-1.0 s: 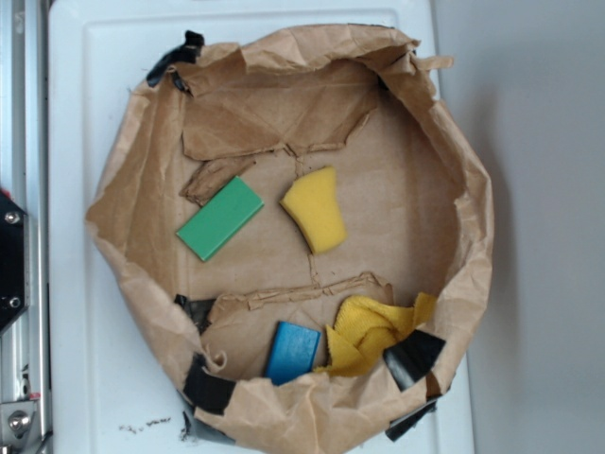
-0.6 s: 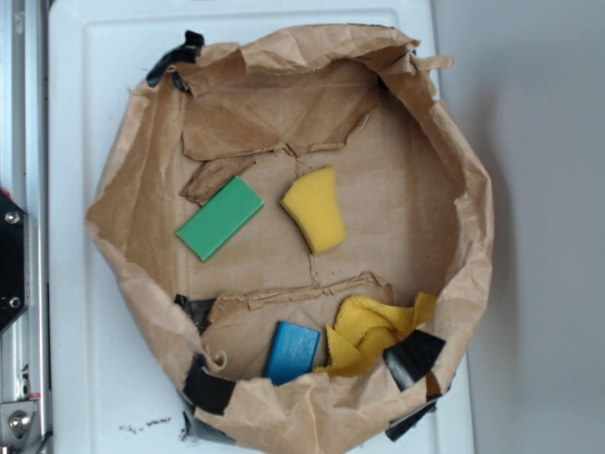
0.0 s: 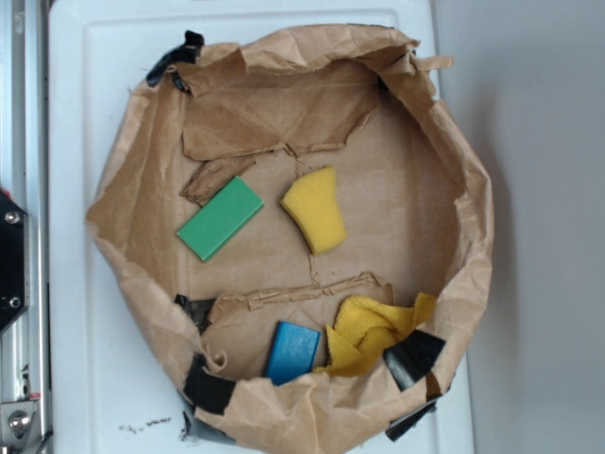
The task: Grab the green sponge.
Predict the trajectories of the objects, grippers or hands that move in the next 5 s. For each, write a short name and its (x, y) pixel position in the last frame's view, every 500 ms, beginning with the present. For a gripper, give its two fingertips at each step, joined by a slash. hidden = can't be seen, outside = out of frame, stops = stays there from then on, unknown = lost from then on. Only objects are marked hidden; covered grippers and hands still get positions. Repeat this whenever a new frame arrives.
black robot gripper: outside outside outside outside (260, 246)/(378, 331) (252, 189)/(364, 272) (257, 178)/(354, 242) (259, 176)/(344, 230) (270, 183)/(355, 228) (280, 192)/(360, 231) (295, 207)/(350, 232)

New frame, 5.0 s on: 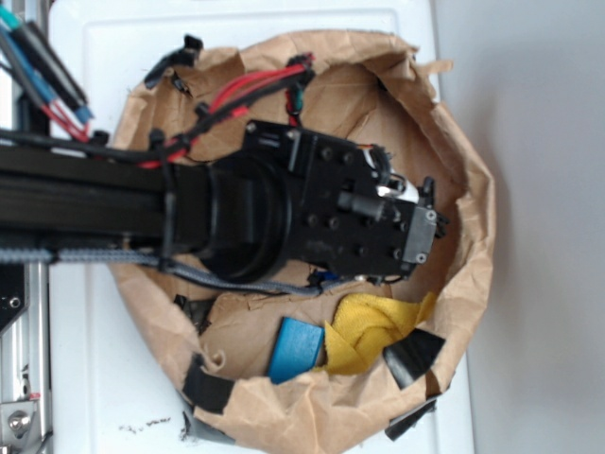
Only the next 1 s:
yellow and green sponge: hidden (319, 209) (265, 183)
black robot gripper: (295, 207)/(350, 232) (288, 204)/(351, 228) (232, 164)/(301, 212)

